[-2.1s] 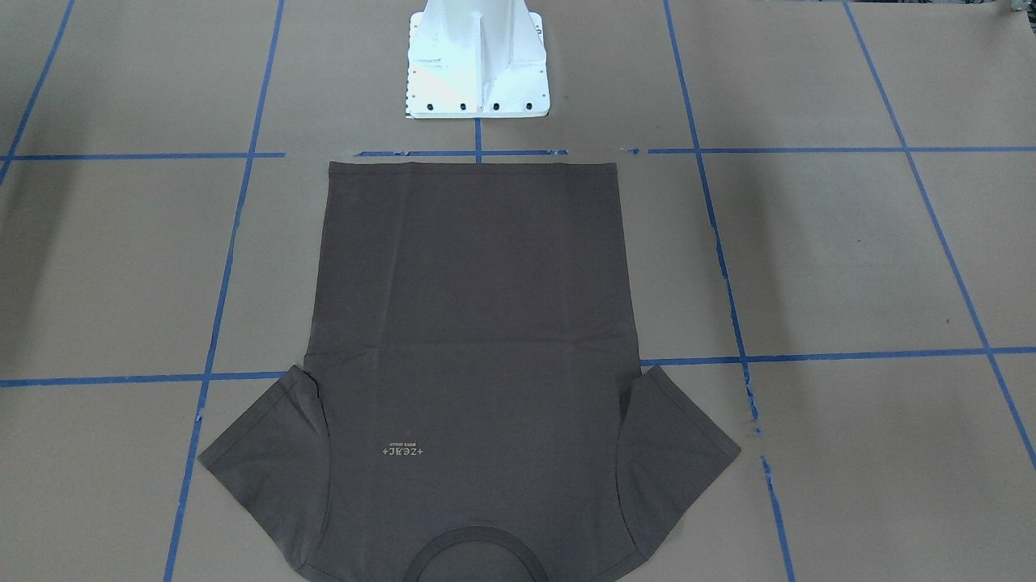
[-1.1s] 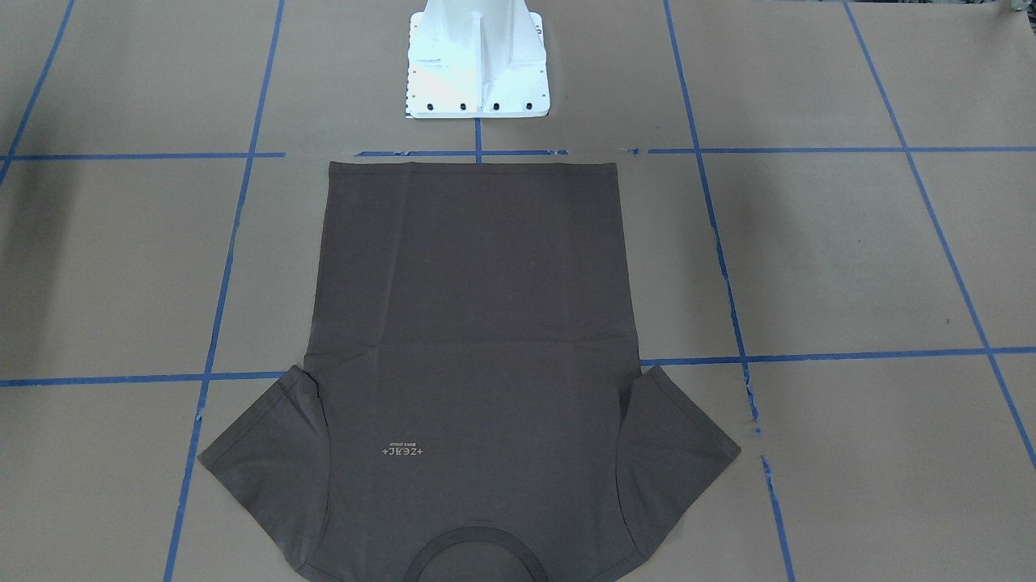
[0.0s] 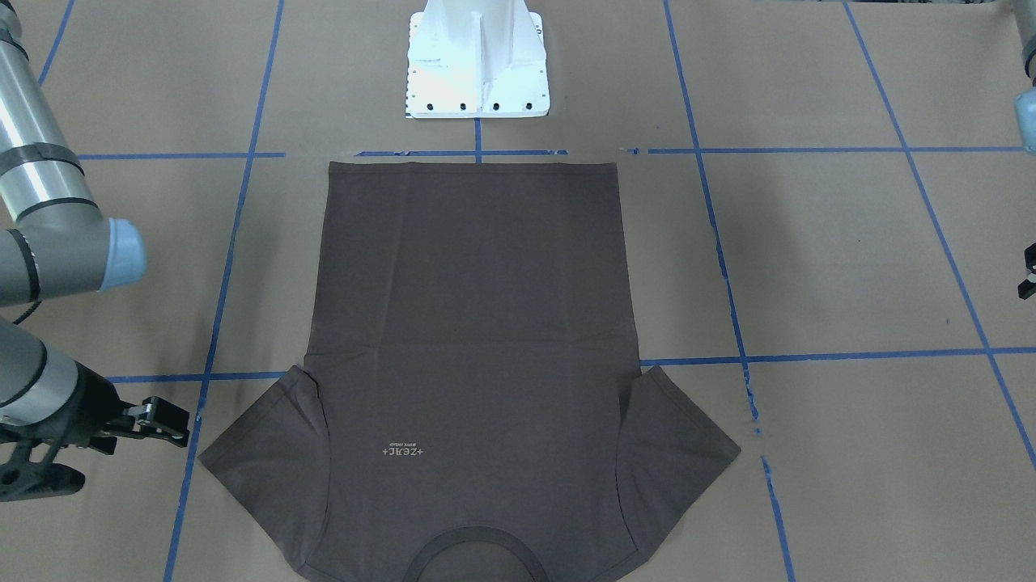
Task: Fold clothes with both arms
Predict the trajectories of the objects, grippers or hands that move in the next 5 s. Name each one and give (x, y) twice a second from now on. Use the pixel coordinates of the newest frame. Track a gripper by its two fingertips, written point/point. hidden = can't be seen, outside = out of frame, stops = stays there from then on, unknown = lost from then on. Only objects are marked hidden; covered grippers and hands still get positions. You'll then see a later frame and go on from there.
robot's right gripper: (179, 439)/(112, 447) (223, 449)/(158, 455) (238, 452)/(174, 457) (238, 455)/(182, 460) (225, 458)/(202, 460) (217, 460)/(215, 460) (223, 459)/(208, 461) (239, 455)/(181, 460) (243, 452)/(183, 457) (239, 453)/(195, 457) (225, 461)/(223, 461)

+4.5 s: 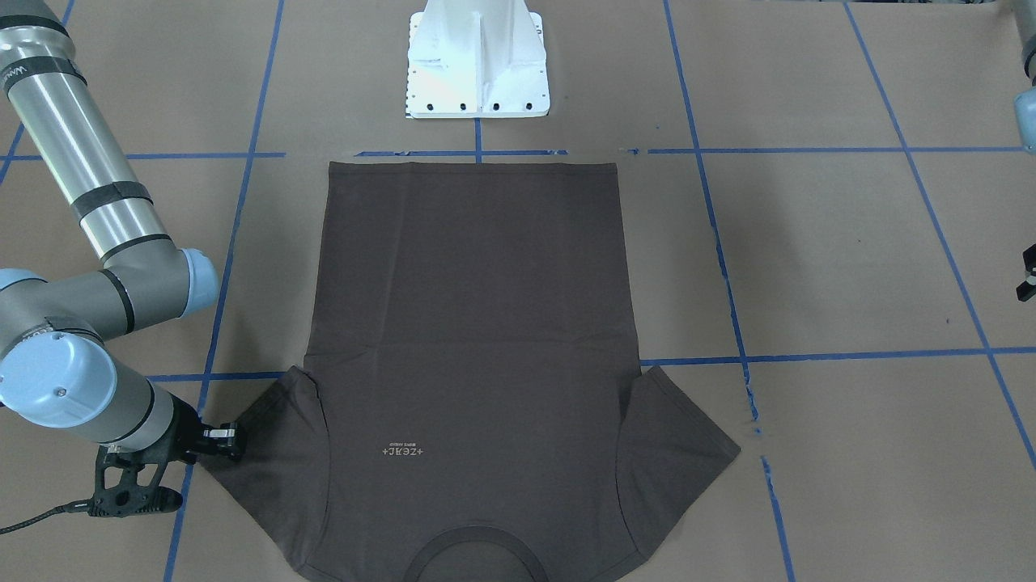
robot's left gripper: outside/(1023, 299) outside/(1023, 298) outside/(1023, 299) outside/(1023, 299) outside/(1023, 299) outside/(1022, 308) (964, 370)/(894, 354) (780, 396)/(719, 394) (751, 428)/(694, 429) (761, 448)/(703, 453) (762, 453)/(704, 458)
robot's right gripper: (239, 454)/(196, 457) (225, 461)/(224, 461) (263, 469)/(261, 469) (349, 469)/(348, 469) (407, 458)/(402, 459) (418, 450)/(371, 460) (359, 397)/(288, 400) (287, 327)/(217, 329) stops

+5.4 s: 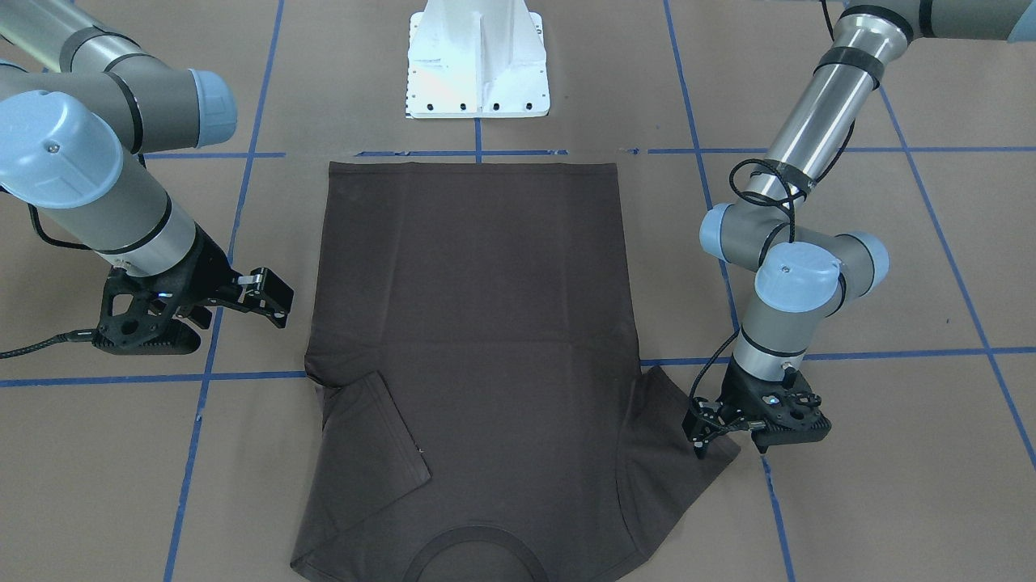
dark brown T-shirt: (492, 383) (492, 383) (491, 383) (490, 383) (486, 382) (481, 379) (475, 377) stops
robot's left gripper: (757, 451)/(700, 456) (748, 454)/(703, 457) (738, 455)/(707, 457) (717, 456)/(716, 456) (686, 446)/(684, 446) (578, 423)/(576, 423) (537, 421)/(535, 421) (544, 413)/(503, 417) (588, 340)/(529, 338) (650, 264)/(590, 254) (653, 247)/(593, 234)
robot's right gripper: (282, 322)/(212, 323) (281, 322)/(212, 323) (280, 322)/(211, 323) (279, 323)/(209, 324) (278, 323)/(209, 324) (277, 324)/(207, 324) (277, 324)/(208, 324) (278, 323)/(209, 323) (295, 285)/(231, 284) (324, 222)/(269, 219) (361, 179)/(314, 174)

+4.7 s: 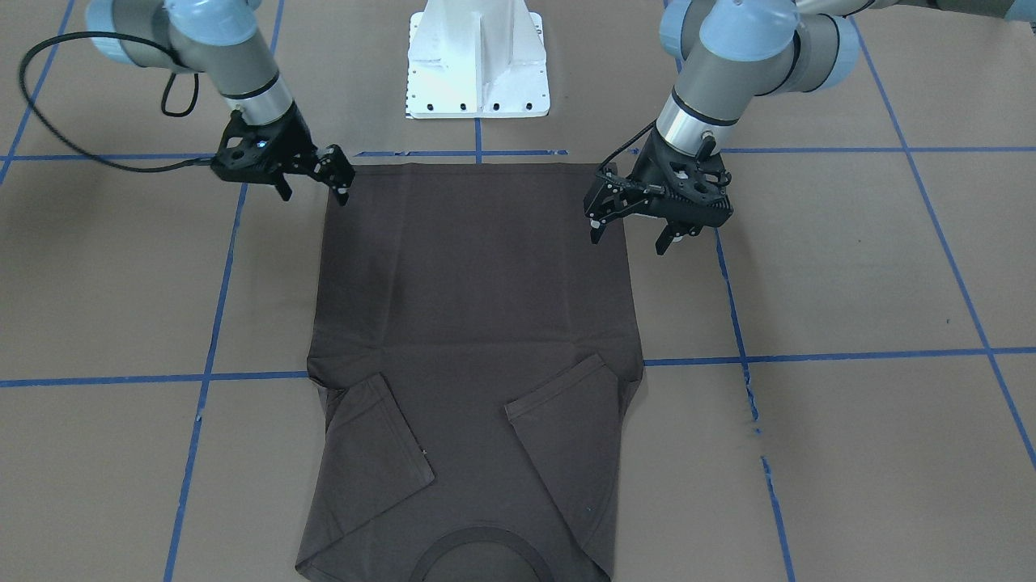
robot's left gripper: (655, 252)/(595, 241) (652, 245)/(591, 232) (651, 245)/(591, 232) (652, 246)/(591, 232) (652, 247)/(592, 234) (652, 244)/(593, 234) (616, 204)/(567, 208) (621, 176)/(578, 187) (639, 154)/(597, 166) (631, 155)/(589, 167) (623, 160)/(582, 172)
robot's right gripper: (342, 203)/(291, 199) (363, 175)/(317, 170) (362, 175)/(317, 170) (356, 176)/(326, 172) (345, 174)/(339, 173) (345, 172)/(344, 172) stops

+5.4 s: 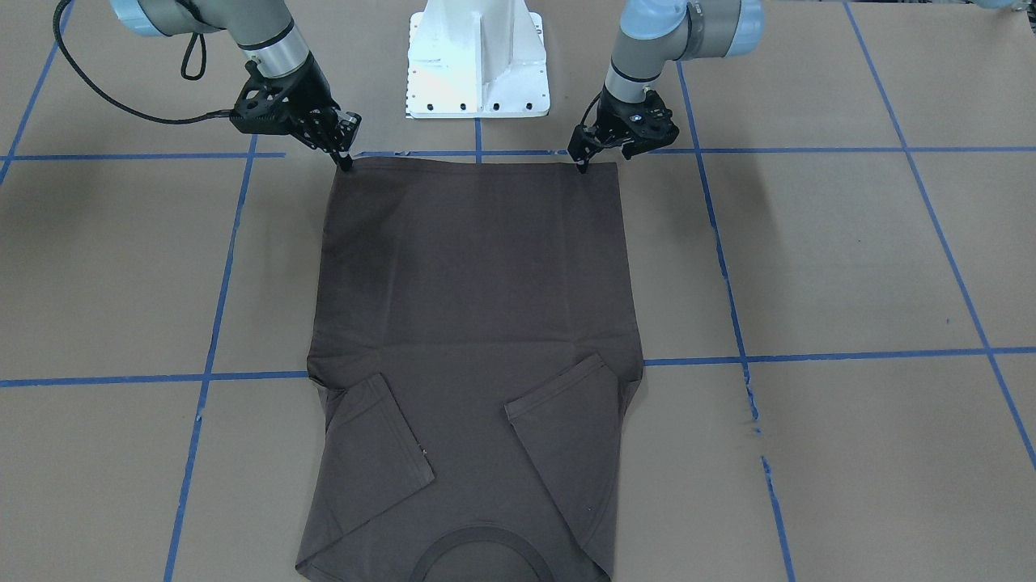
dark brown T-shirt: (471, 375) (471, 375) (471, 375) (471, 375) (471, 370) (471, 364) (469, 322) (467, 280) (467, 297) (468, 325) (469, 354)
robot's left gripper: (624, 161)/(582, 173) (626, 166)/(585, 178) (616, 170)/(590, 178) (604, 171)/(597, 173) (598, 167)/(597, 167) (595, 122)/(594, 122) (581, 64)/(580, 64) (587, 74)/(586, 74) (618, 156)/(616, 157) (644, 240)/(642, 241) (656, 319)/(655, 319)
robot's right gripper: (348, 168)/(346, 168) (348, 168)/(346, 168) (347, 168)/(346, 168) (345, 169)/(344, 169) (344, 166)/(343, 166) (333, 133)/(332, 133) (330, 65)/(329, 65) (320, 92)/(319, 92) (309, 168)/(308, 168) (315, 254)/(313, 253) (302, 337)/(300, 336)

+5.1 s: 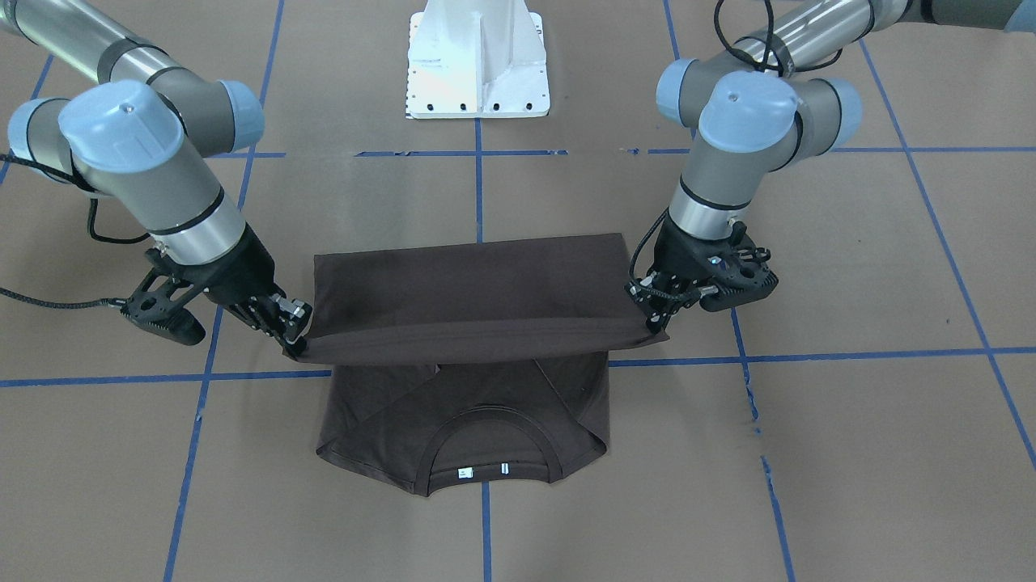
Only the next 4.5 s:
robot's left gripper: (655, 330)/(653, 331) (650, 375)/(648, 376) (655, 391)/(653, 391) (638, 408)/(637, 408) (641, 414)/(639, 415) (639, 416)/(638, 416) (644, 415)/(628, 420) (663, 403)/(606, 419) stops
robot's right gripper: (299, 349)/(298, 348) (293, 380)/(292, 380) (288, 400)/(287, 400) (302, 411)/(300, 410) (301, 421)/(300, 420) (300, 426)/(299, 425) (304, 427)/(294, 423) (324, 398)/(277, 382) (321, 303)/(272, 290) (340, 286)/(294, 276)

